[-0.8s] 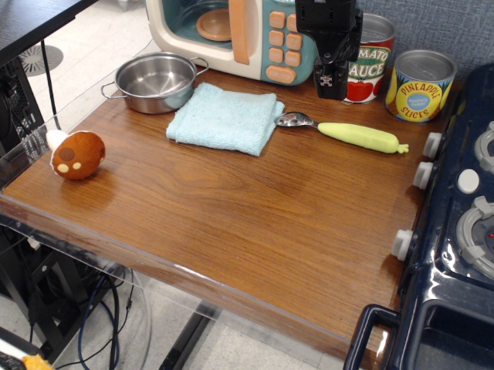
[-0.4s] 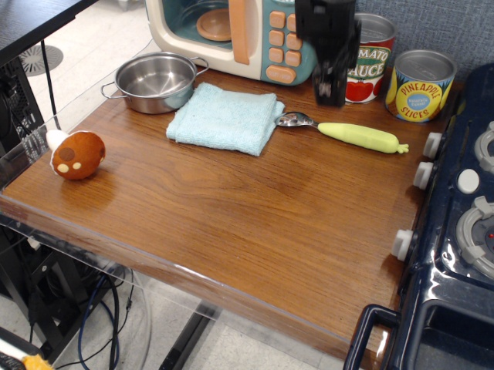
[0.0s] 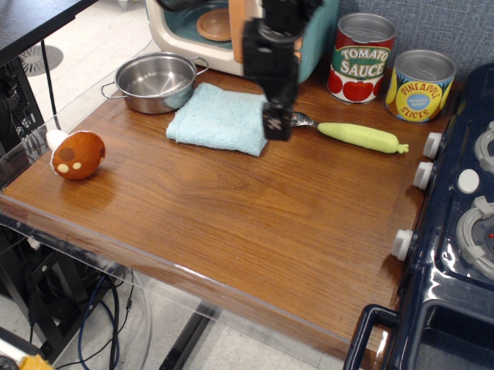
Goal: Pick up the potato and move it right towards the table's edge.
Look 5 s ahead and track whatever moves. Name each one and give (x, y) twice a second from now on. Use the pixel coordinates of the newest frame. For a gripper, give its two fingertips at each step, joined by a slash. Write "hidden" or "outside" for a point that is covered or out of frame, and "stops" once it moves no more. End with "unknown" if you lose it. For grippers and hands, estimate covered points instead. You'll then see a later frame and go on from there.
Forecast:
brown and white plush mushroom: (76, 154) (76, 154) (76, 154) (76, 154) (77, 155) (106, 137) (134, 120) (187, 144) (255, 197) (295, 247) (308, 276)
black robot gripper: (277, 139)/(281, 110) (193, 142)/(187, 113) (130, 148)/(110, 116) (110, 158)/(83, 130) (107, 161)/(84, 140) (130, 144)/(113, 124) (154, 126)/(142, 108) (206, 154)/(199, 135) (277, 213)/(276, 189) (316, 271)/(318, 244) (327, 297)/(330, 266)

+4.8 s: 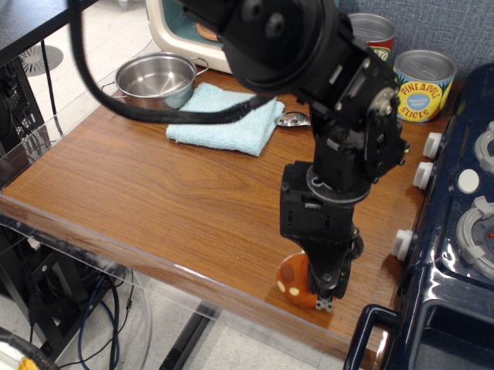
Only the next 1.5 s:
black robot gripper: (326, 305)/(330, 276) (328, 284)/(331, 252) (330, 262)/(333, 228) (331, 245)/(334, 208)

